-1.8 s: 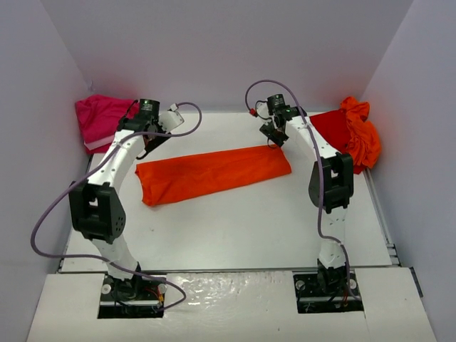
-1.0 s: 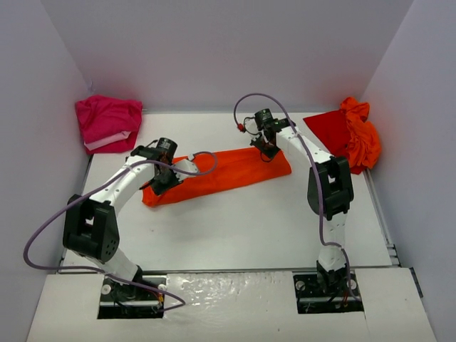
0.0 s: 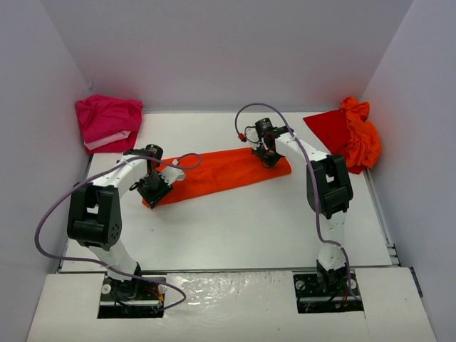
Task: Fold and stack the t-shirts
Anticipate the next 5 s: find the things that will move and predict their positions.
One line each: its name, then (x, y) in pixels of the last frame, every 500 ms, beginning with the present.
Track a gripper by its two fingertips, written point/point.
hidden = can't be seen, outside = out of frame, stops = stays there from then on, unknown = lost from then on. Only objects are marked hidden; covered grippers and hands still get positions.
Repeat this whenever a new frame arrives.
left gripper: (150, 207)/(153, 209) (153, 206)/(156, 207) (155, 202)/(158, 203) (155, 199)/(158, 199) (152, 197)/(155, 198) (141, 191)/(144, 192) (143, 185)/(146, 186) (153, 184)/(157, 185) (159, 191)/(162, 192) (162, 188)/(165, 190) (165, 176)/(168, 177)
right gripper: (270, 168)/(274, 166) (269, 168)/(273, 167) (269, 168)/(273, 167) (270, 169)/(273, 168) (270, 171)/(274, 170) (270, 171)/(274, 170) (270, 171)/(274, 170) (271, 169)/(275, 167) (272, 164)/(275, 162) (270, 174)/(273, 172) (267, 198)/(269, 195)

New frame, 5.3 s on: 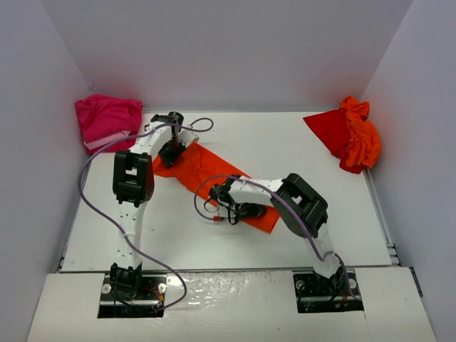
orange folded t-shirt: (213, 183) (208, 187) (203, 192) (200, 194) (202, 194) (203, 193) (209, 193) (220, 194) stops
left gripper: (167, 167)/(170, 168) (162, 156)/(166, 157) (156, 144)/(162, 144) (145, 133)/(151, 134) (154, 141)/(159, 143) (163, 150)/(167, 151) (178, 151)/(181, 152) (197, 149)/(200, 149) (178, 152)/(183, 151) (168, 207)/(173, 207) (177, 233)/(185, 232)
right gripper: (264, 214)/(266, 211) (248, 226)/(250, 223) (231, 239)/(233, 235) (226, 231)/(228, 226) (236, 219)/(238, 215) (246, 208)/(248, 203) (250, 205)/(252, 201) (241, 213)/(244, 210) (264, 185)/(267, 181) (300, 165)/(305, 164) (278, 190)/(285, 189)

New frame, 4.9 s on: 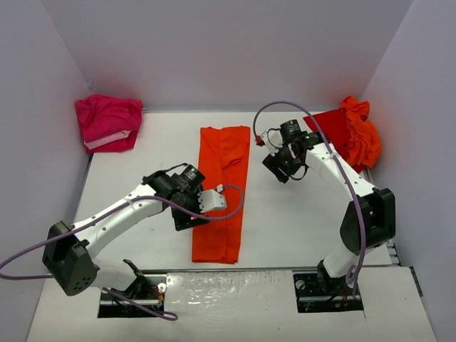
orange folded t-shirt: (221, 194) (221, 194) (221, 194) (221, 194) (221, 194) (221, 194) (222, 191) (225, 178) (227, 170) (227, 175) (227, 175)
left gripper: (176, 230)/(183, 229) (182, 240)/(190, 241) (186, 246)/(192, 250) (182, 238)/(190, 241) (187, 228)/(192, 229) (189, 238)/(193, 239) (195, 234)/(198, 236) (198, 218)/(201, 220) (201, 210)/(204, 211) (203, 220)/(206, 222) (201, 225)/(204, 226)
right gripper: (282, 182)/(287, 182) (268, 211)/(278, 206) (266, 216)/(276, 210) (262, 215)/(273, 210) (240, 200)/(248, 197) (234, 203)/(238, 201) (233, 204)/(236, 203) (234, 190)/(237, 188) (234, 177)/(239, 176) (232, 176)/(244, 176) (238, 195)/(248, 195)

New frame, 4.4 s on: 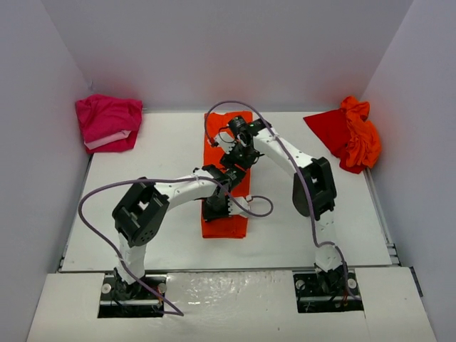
left gripper: (204, 219)/(207, 222) (201, 224)/(204, 225) (199, 229)/(202, 228) (196, 234)/(200, 232) (198, 235)/(202, 233) (201, 236)/(205, 234) (203, 237)/(207, 236) stops
right gripper: (231, 172)/(244, 172) (237, 191)/(247, 191) (242, 211)/(251, 211) (248, 230)/(255, 231) (240, 231)/(248, 233) (239, 231)/(247, 234) (239, 232)/(247, 235) (239, 232)/(246, 235) (239, 233)/(246, 236) (241, 235)/(245, 236) (245, 233)/(247, 233)

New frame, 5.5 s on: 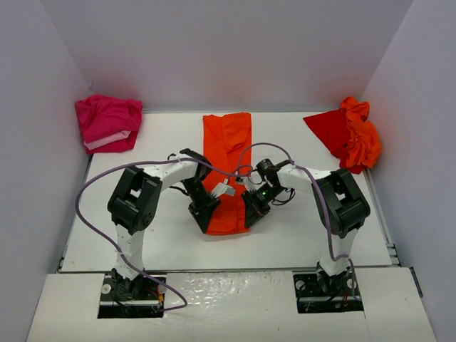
orange folded t-shirt: (227, 175) (229, 176) (229, 166) (230, 159) (229, 155) (229, 155) (229, 155) (230, 153) (227, 149) (221, 151) (219, 152)
left gripper: (204, 233)/(206, 233) (204, 232)/(207, 232) (214, 202)/(217, 202) (209, 177)/(212, 177) (208, 159)/(211, 161) (199, 157)/(209, 163) (198, 152)/(201, 154) (193, 158)/(196, 158) (192, 162)/(195, 163) (199, 157)/(201, 157) (204, 157)/(206, 157)
right gripper: (245, 227)/(248, 228) (247, 229)/(249, 229) (246, 205)/(249, 206) (246, 183)/(249, 183) (245, 170)/(248, 170) (246, 161)/(250, 161) (245, 157)/(248, 157) (237, 156)/(239, 157) (234, 155)/(237, 155) (261, 141)/(265, 142) (271, 138)/(276, 139)

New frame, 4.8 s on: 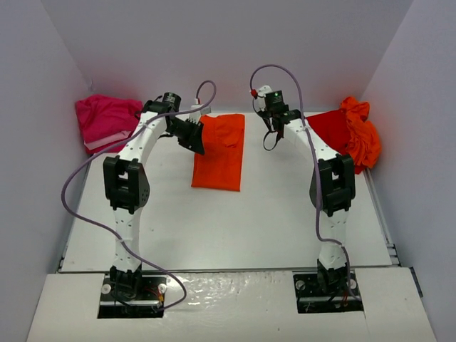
orange folded t-shirt: (219, 152) (218, 152) (218, 152) (216, 158) (216, 177) (216, 183) stops
left gripper: (202, 154)/(204, 155) (206, 161)/(208, 161) (210, 167)/(212, 167) (209, 175)/(212, 175) (207, 192)/(212, 193) (202, 206)/(209, 207) (197, 219)/(203, 219) (199, 227)/(204, 227) (208, 227)/(213, 227) (207, 229)/(213, 229) (206, 233)/(213, 234)
right gripper: (274, 135)/(278, 135) (268, 141)/(273, 142) (262, 147)/(268, 149) (261, 149)/(267, 152) (259, 157)/(267, 159) (264, 166)/(272, 168) (271, 176)/(280, 178) (273, 170)/(281, 171) (258, 151)/(262, 151) (241, 156)/(244, 156) (233, 166)/(236, 166)

